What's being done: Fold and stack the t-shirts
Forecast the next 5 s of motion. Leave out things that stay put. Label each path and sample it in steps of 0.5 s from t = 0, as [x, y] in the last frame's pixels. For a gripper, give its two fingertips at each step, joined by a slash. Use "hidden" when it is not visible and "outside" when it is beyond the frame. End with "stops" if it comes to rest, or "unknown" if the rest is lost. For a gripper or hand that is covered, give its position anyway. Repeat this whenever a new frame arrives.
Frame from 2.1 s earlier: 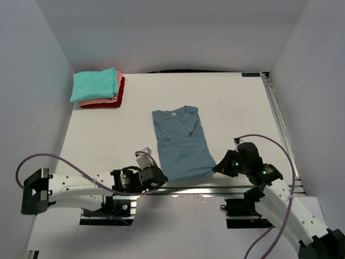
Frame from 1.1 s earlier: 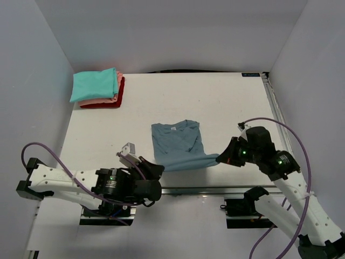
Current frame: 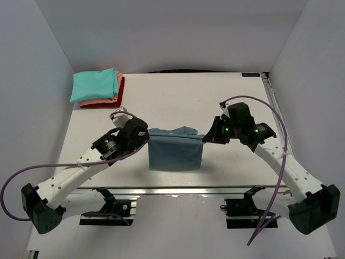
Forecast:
blue-grey t-shirt: [175, 149] [174, 148] [173, 147] [173, 145] [173, 143] stops
robot's left gripper: [145, 135]/[145, 135] [143, 131]/[143, 131] [144, 128]/[144, 128] [146, 127]/[146, 127] [143, 124]/[148, 122] [136, 110]/[145, 106] [158, 129]/[158, 129] [165, 128]/[165, 128] [162, 124]/[162, 124] [156, 114]/[156, 114] [170, 132]/[170, 132]
robot's right gripper: [204, 140]/[204, 140] [199, 132]/[199, 132] [197, 128]/[197, 128] [196, 127]/[196, 127] [195, 124]/[198, 125] [197, 109]/[205, 110] [186, 138]/[186, 138] [178, 148]/[178, 148] [180, 157]/[180, 157] [181, 148]/[181, 148] [190, 130]/[190, 130]

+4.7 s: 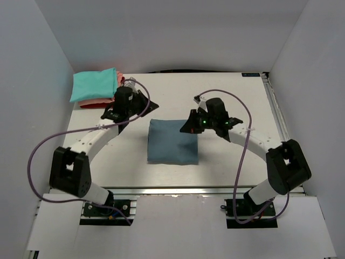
robot's left gripper: [159, 107]/[159, 107] [171, 137]/[171, 137] [174, 148]/[174, 148] [167, 153]/[167, 153] [144, 156]/[144, 156] [133, 134]/[144, 129] [141, 143]/[153, 140] [140, 137]/[150, 135] [154, 135]/[156, 134] [153, 144]/[153, 144] [144, 140]/[144, 140]
robot's right gripper: [181, 130]/[181, 130] [188, 130]/[188, 130] [189, 128]/[189, 128] [188, 127]/[188, 127] [189, 127]/[189, 127] [192, 105]/[199, 105] [196, 114]/[204, 114] [196, 114]/[204, 114] [195, 115]/[203, 115] stops

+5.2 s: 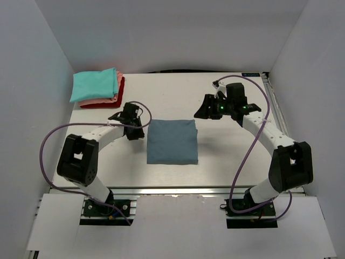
blue-grey t-shirt: [172, 141] [172, 141] [172, 141] [172, 141] [171, 141] [164, 138] [147, 120] [134, 103] [125, 93] [120, 87] [113, 79]
robot's left gripper: [138, 138]/[143, 137] [141, 140]/[152, 137] [143, 141]/[154, 139] [147, 141]/[153, 141] [154, 141]/[154, 141] [143, 133]/[143, 133] [128, 106]/[128, 106] [120, 86]/[120, 86] [113, 77]/[113, 77] [112, 70]/[112, 70] [106, 60]/[106, 60]
robot's right gripper: [194, 115]/[201, 116] [194, 116]/[201, 116] [194, 116]/[200, 116] [194, 115]/[200, 115] [194, 115]/[200, 115] [193, 114]/[200, 114] [193, 110]/[199, 110] [193, 109]/[199, 109] [193, 114]/[199, 114] [193, 117]/[199, 117] [193, 118]/[199, 118]

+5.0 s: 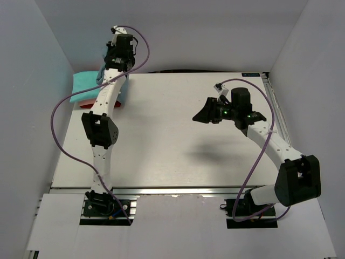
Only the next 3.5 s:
blue-grey t-shirt: [113, 78] [105, 77] [98, 77] [94, 78] [95, 82] stops
robot's left gripper: [106, 60]/[106, 60] [92, 60]/[92, 60] [82, 61]/[82, 61] [72, 60]/[72, 60] [78, 73]/[78, 73] [72, 81]/[77, 79] [65, 72]/[80, 66] [93, 74]/[111, 68]
robot's right gripper: [193, 118]/[199, 118] [192, 119]/[198, 118] [188, 121]/[194, 121] [183, 124]/[189, 124] [179, 125]/[185, 125] [175, 129]/[181, 129] [170, 132]/[177, 131] [191, 117]/[206, 117]

